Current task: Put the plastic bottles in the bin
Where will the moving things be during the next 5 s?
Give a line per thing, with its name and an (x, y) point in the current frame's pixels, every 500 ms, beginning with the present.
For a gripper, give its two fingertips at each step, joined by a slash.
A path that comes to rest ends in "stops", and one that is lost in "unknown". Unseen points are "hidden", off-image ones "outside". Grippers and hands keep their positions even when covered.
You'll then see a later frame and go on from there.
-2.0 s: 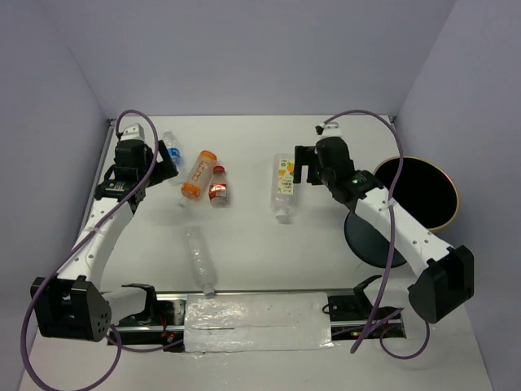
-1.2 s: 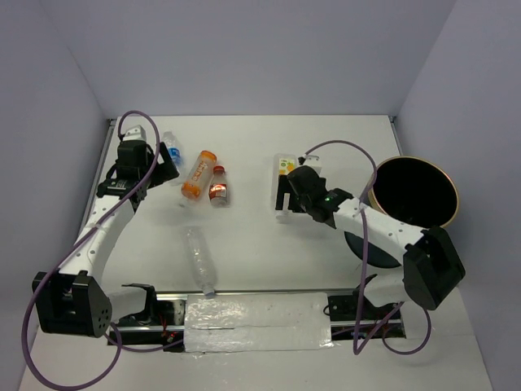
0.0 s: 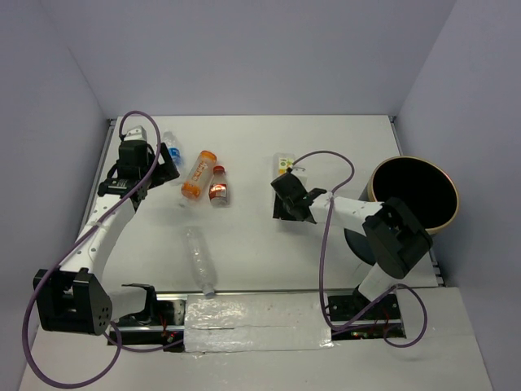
clear bottle with fruit label: (283, 187) (311, 128) (431, 152) (438, 163) (425, 162) (411, 154) (421, 159) (431, 161) hidden hidden (412, 207)
robot's left gripper: (150, 178)/(176, 169) (154, 175)/(180, 164) (161, 168)/(186, 157) (165, 168)/(190, 157) (165, 168)/(190, 157) (165, 168)/(190, 157) (164, 167)/(189, 157) (165, 167)/(190, 157) (166, 168)/(191, 157) (162, 181)/(187, 168) (170, 215)/(193, 201)
robot's right gripper: (278, 213)/(290, 214) (303, 163)/(318, 164) (400, 184)/(416, 192) (399, 195)/(415, 204) (390, 195)/(406, 203) (377, 192)/(393, 199) (386, 190)/(401, 200) (395, 193)/(409, 203) (387, 186)/(415, 205) (377, 150)/(411, 167) (295, 152)/(329, 151)

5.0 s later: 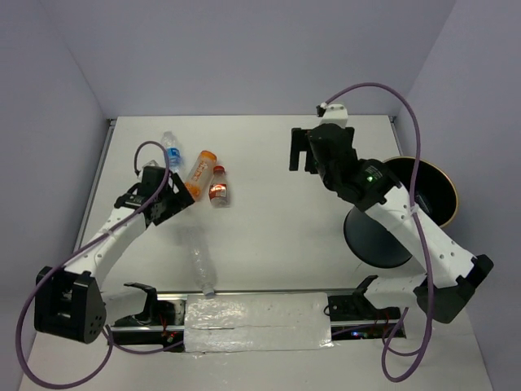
clear unlabelled bottle: (199, 260) (201, 258) (208, 251) (230, 214) (237, 205) (241, 204) (250, 200) (320, 156) (422, 154) hidden hidden
robot's left gripper: (170, 216)/(194, 201) (183, 244)/(206, 229) (192, 240)/(209, 231) (233, 182)/(247, 183) (238, 185)/(252, 187) (237, 187)/(251, 189) (235, 182)/(255, 185) (224, 160)/(247, 165) (217, 155)/(241, 157) (217, 159)/(241, 161) (209, 172)/(235, 171)
robot's right gripper: (295, 152)/(329, 151) (289, 163)/(321, 161) (284, 165)/(316, 164) (246, 154)/(275, 152) (234, 164)/(261, 167) (235, 172)/(251, 177) (247, 168)/(265, 173) (329, 114)/(351, 122) (449, 124)/(473, 146) (414, 159)/(440, 178) (419, 144)/(451, 170)

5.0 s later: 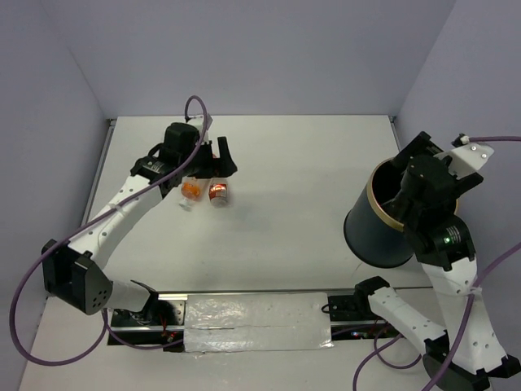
small red-capped bottle: (218, 187) (218, 187) (218, 187) (227, 179) (244, 166) (255, 158) (256, 157) (311, 148) (395, 171) (391, 194) (391, 195)
robot's left gripper: (211, 169)/(237, 168) (198, 188)/(224, 185) (205, 198)/(229, 196) (221, 184)/(240, 182) (245, 167)/(260, 170) (246, 170)/(261, 172) (242, 171)/(261, 174) (227, 164)/(250, 168) (195, 161)/(223, 158) (186, 170)/(213, 167) (188, 180)/(214, 181)
robot's right gripper: (416, 146)/(448, 171) (394, 139)/(427, 159) (366, 140)/(398, 155) (339, 134)/(370, 146) (281, 129)/(307, 138) (254, 137)/(277, 147) (255, 134)/(266, 139) (308, 123)/(322, 128) (428, 139)/(444, 151) (411, 142)/(443, 165) (412, 134)/(444, 157)

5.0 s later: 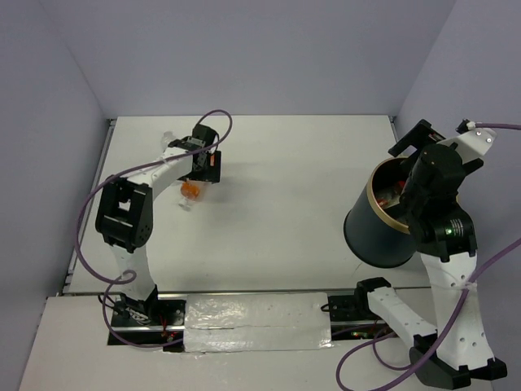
orange-labelled bottle: (198, 178) (209, 178) (245, 163) (264, 170) (266, 171) (279, 167) (361, 141) hidden (401, 185) (401, 191) (401, 191)
robot's left gripper: (187, 180)/(213, 181) (194, 181)/(212, 182) (238, 168)/(252, 169) (259, 180)/(270, 180) (260, 180)/(271, 180) (256, 178)/(273, 179) (235, 125)/(258, 131) (235, 142)/(258, 146) (236, 148)/(259, 151) (214, 147)/(239, 144) (161, 158)/(186, 148)
robot's right gripper: (410, 134)/(442, 157) (396, 136)/(428, 157) (328, 129)/(357, 141) (282, 136)/(306, 146) (264, 143)/(285, 153) (276, 147)/(290, 153) (402, 108)/(422, 121) (457, 150)/(474, 168) (411, 159)/(440, 182) (453, 142)/(481, 174) (431, 138)/(462, 166)

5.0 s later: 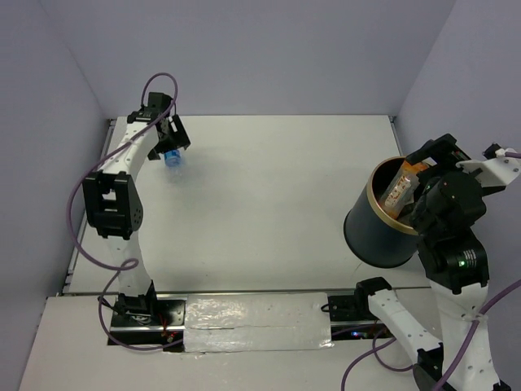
blue-labelled water bottle: (173, 157) (173, 157) (222, 127) (266, 140) (273, 144) (304, 146) (391, 163) (427, 190) hidden hidden (421, 183)
robot's left gripper: (161, 158)/(185, 148) (168, 172)/(185, 166) (213, 150)/(226, 147) (251, 162)/(262, 161) (255, 167)/(266, 166) (247, 160)/(266, 160) (221, 133)/(244, 134) (224, 136)/(246, 137) (228, 139)/(249, 139) (231, 142)/(251, 142) (233, 142)/(253, 142)
robot's right gripper: (430, 138)/(461, 165) (420, 136)/(451, 161) (337, 107)/(367, 118) (278, 111)/(302, 120) (275, 105)/(287, 111) (302, 102)/(316, 109) (461, 122)/(480, 137) (490, 151)/(506, 170) (494, 142)/(507, 160) (472, 151)/(483, 168) (464, 161)/(475, 177)

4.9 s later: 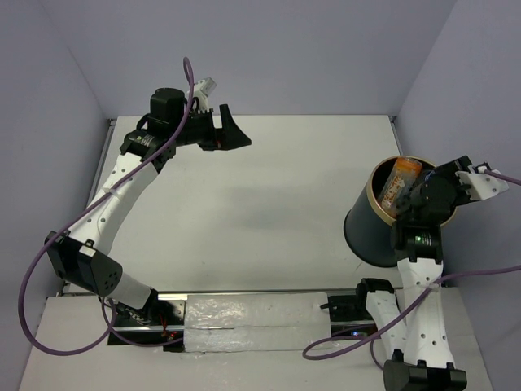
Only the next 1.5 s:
orange-labelled bottle: (398, 188) (388, 184) stops
robot's left gripper: (232, 142)/(252, 142) (233, 143)/(253, 143) (233, 143)/(253, 143) (204, 125)/(229, 123)
robot's right gripper: (467, 161)/(477, 178) (432, 160)/(445, 176) (448, 131)/(478, 160) (402, 120)/(435, 138)

